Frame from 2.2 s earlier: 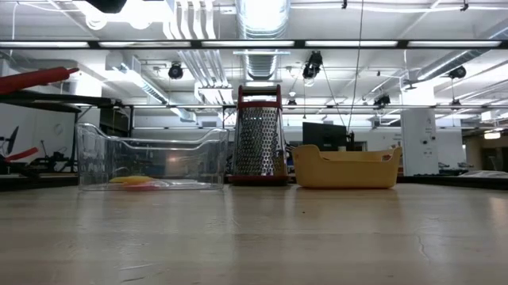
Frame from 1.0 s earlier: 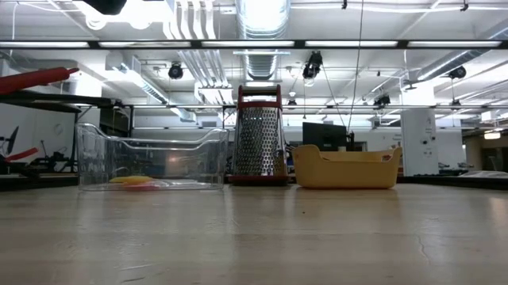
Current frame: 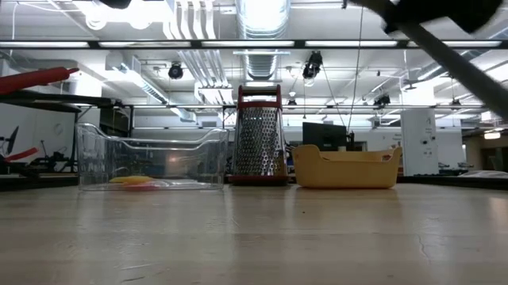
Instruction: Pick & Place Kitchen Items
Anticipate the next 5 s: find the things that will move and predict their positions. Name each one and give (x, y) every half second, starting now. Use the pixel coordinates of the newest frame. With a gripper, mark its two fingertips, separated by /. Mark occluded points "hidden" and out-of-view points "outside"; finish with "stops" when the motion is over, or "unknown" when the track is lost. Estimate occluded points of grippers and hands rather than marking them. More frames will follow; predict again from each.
gray serving spoon: (441, 52) (362, 36) (319, 29) (310, 30) (315, 30) (250, 22) hidden (7, 8) (22, 26) (38, 79) (38, 79)
robot's right gripper: (397, 38)/(397, 41) outside outside outside outside outside outside outside outside outside outside

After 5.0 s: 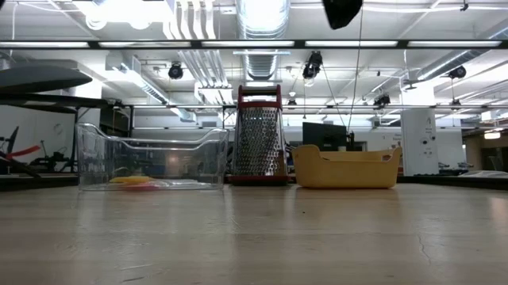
robot's left gripper: outside outside outside (176, 8)/(176, 7) (133, 11)/(130, 8) (122, 14)/(119, 12) (107, 22)/(105, 19) (107, 34)/(104, 32) (110, 43)/(107, 41) (109, 42)/(106, 40) (114, 59)/(112, 57)
robot's right gripper: outside outside outside (295, 29)/(295, 29) (346, 38)/(346, 38) (376, 39)/(376, 39) (395, 43)/(395, 43) (401, 52)/(401, 52) (411, 56)/(411, 56) (422, 47)/(421, 47) (421, 55)/(421, 55)

